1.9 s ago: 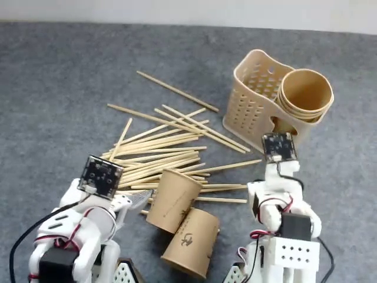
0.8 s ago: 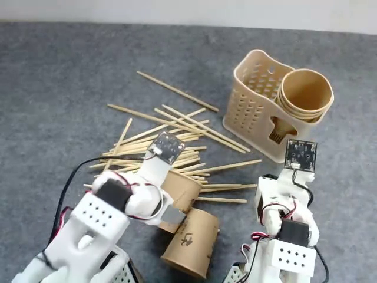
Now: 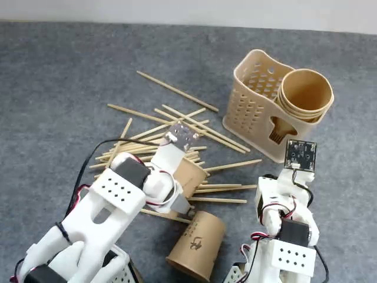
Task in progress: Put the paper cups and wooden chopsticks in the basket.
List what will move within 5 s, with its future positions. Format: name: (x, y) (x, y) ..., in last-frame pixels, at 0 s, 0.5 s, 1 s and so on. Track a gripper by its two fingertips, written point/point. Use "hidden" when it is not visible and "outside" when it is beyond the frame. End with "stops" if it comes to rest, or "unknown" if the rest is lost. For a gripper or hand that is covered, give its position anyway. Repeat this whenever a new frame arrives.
brown paper cup: (181, 184) (197, 140) (242, 100) (282, 71) (309, 56) (319, 49) (319, 45) (313, 38) (321, 62) (330, 80) (330, 80)
brown paper cup: (197, 246) (197, 246) (197, 246) (196, 245) (192, 243) (190, 242) stops
left gripper: (163, 191)/(194, 209) (179, 150)/(211, 169) (224, 108)/(262, 134) (262, 77)/(305, 107) (287, 64)/(327, 86) (296, 57)/(333, 77) (299, 54)/(338, 74) (296, 50)/(335, 68) (305, 60)/(340, 75) (319, 65)/(351, 72) (326, 65)/(355, 67)
right gripper: (268, 176)/(277, 177) (274, 176)/(283, 179) (276, 177)/(285, 179) stops

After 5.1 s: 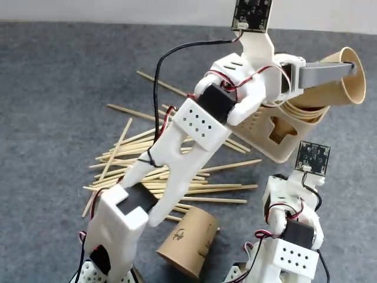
brown paper cup: (330, 80) (328, 80) (310, 93) (303, 98) stops
left gripper: (327, 66)/(355, 68) (330, 72)/(345, 72) (312, 70)/(321, 69) (302, 78)/(309, 77) (298, 92)/(303, 91) (299, 92)/(304, 91) (270, 76)/(275, 75) (207, 70)/(212, 71) (169, 118)/(175, 121) (151, 185)/(164, 194) (147, 203)/(157, 220)

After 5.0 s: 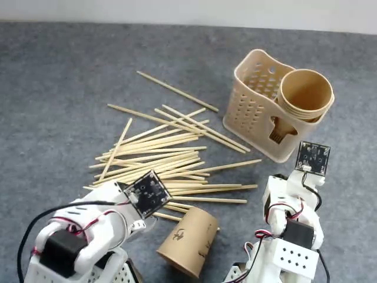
brown paper cup: (188, 242) (188, 242) (188, 242) (192, 237) (198, 232) (192, 228) (197, 226) (203, 220) (208, 212) (216, 194) (241, 161)
left gripper: (147, 203)/(156, 222) (157, 217)/(160, 242) (166, 230)/(163, 262) (176, 231)/(173, 257) (187, 230)/(187, 246) (180, 231)/(178, 250) (185, 231)/(183, 245) (189, 224)/(189, 233) (192, 214)/(194, 221) (194, 199)/(198, 205) (215, 164)/(219, 170)

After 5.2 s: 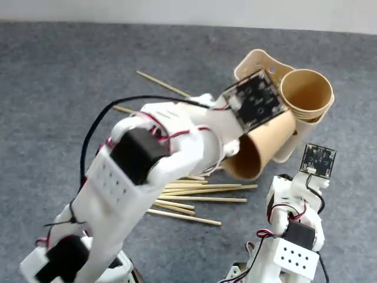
brown paper cup: (259, 141) (290, 114) (295, 97) (301, 94) (306, 91) (307, 92) (305, 95) stops
left gripper: (234, 141)/(239, 147) (270, 108)/(274, 114) (276, 93)/(280, 98) (288, 82)/(292, 87) (300, 70)/(305, 75) (302, 72)/(307, 76) (298, 82)/(303, 86) (293, 92)/(298, 97) (284, 72)/(296, 79) (232, 59)/(247, 68) (153, 67)/(170, 73)

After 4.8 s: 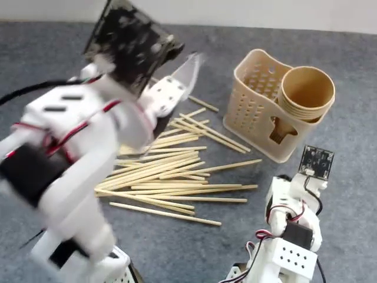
wooden chopstick: (206, 128) (206, 128) (206, 128) (206, 128) (206, 128) (206, 128) (206, 128) (206, 128) (206, 128) (205, 133) (204, 136)
left gripper: (181, 46)/(200, 54) (109, 99)/(125, 102) (80, 127)/(95, 128) (79, 139)/(93, 140) (79, 151)/(92, 152) (78, 156)/(91, 156) stops
right gripper: (283, 176)/(292, 179) (283, 174)/(292, 177) (277, 167)/(287, 169) (266, 156)/(277, 156) (255, 146)/(268, 144) (256, 113)/(271, 110) (249, 84)/(267, 80) (242, 80)/(259, 75) (243, 87)/(258, 82) (244, 95)/(256, 89) (243, 90)/(256, 82)

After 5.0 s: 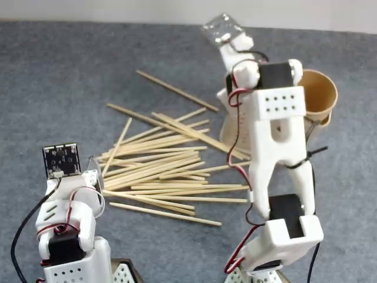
pile of wooden chopsticks: (160, 167) (160, 167) (160, 167) (160, 167) (160, 168) (160, 168) (160, 169) (161, 171) (160, 173) (159, 177) (159, 177)
wooden chopstick: (166, 214) (166, 214) (166, 214) (166, 214) (166, 214) (166, 214) (166, 214) (166, 214) (166, 236) (161, 252) (160, 254)
left gripper: (78, 156)/(91, 156) (78, 156)/(91, 156) (68, 156)/(81, 155) stops
right gripper: (243, 90)/(256, 82) (234, 80)/(252, 70) (183, 141)/(198, 126) (165, 168)/(179, 151) (161, 180)/(174, 160) (161, 184)/(173, 163) (163, 187)/(174, 165) (165, 191)/(174, 167) (167, 196)/(175, 172) (169, 202)/(176, 177) (164, 182)/(173, 161)

